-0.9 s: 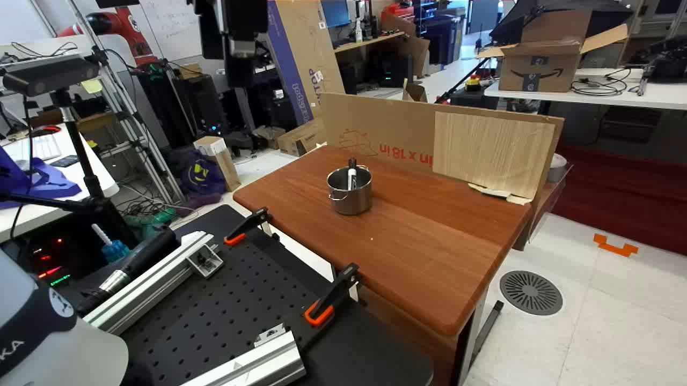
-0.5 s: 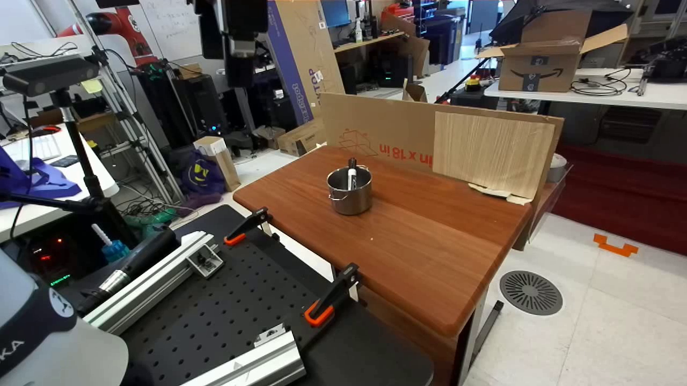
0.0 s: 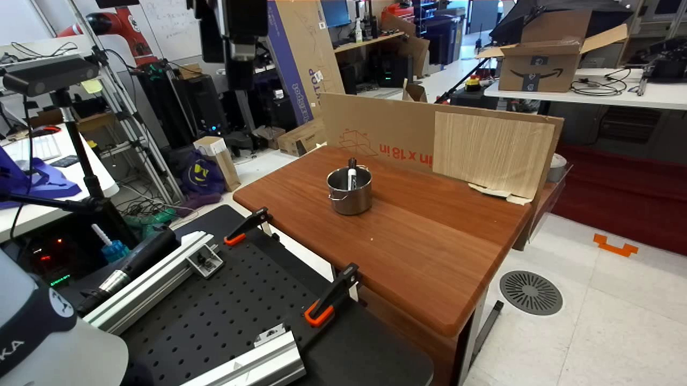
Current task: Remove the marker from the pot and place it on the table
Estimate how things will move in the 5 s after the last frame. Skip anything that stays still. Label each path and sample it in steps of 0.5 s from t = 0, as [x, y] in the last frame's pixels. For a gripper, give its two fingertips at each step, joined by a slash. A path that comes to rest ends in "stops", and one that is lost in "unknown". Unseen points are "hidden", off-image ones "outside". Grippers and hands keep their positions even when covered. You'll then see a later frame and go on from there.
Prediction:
white marker with black cap: [352, 181] [352, 181] [352, 181] [352, 181] [352, 181] [352, 181] [352, 181] [352, 181] [355, 181] [355, 178] [351, 167]
gripper: [240, 89]/[216, 65] [289, 100]/[252, 96] [371, 109]/[324, 122] [390, 100]/[347, 116] [371, 135]/[330, 142] [377, 137]/[337, 143] [377, 152]/[337, 155] [375, 163]/[340, 166] [366, 166]/[353, 168] [360, 163]/[352, 164] [356, 152]/[348, 153]

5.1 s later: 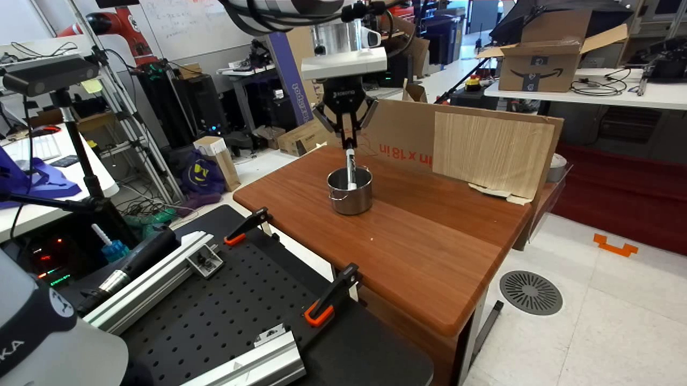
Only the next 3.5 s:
white marker with black cap: [350, 164] [338, 127] [314, 139] [310, 153] [314, 168] [316, 174] [317, 177] [319, 180]
gripper: [355, 146]/[347, 147] [344, 107]/[335, 108] [315, 117]/[307, 118] [316, 141]/[309, 142] [320, 155]/[313, 156] [324, 167]/[317, 168] [330, 169]/[316, 170] [338, 163]/[308, 165]

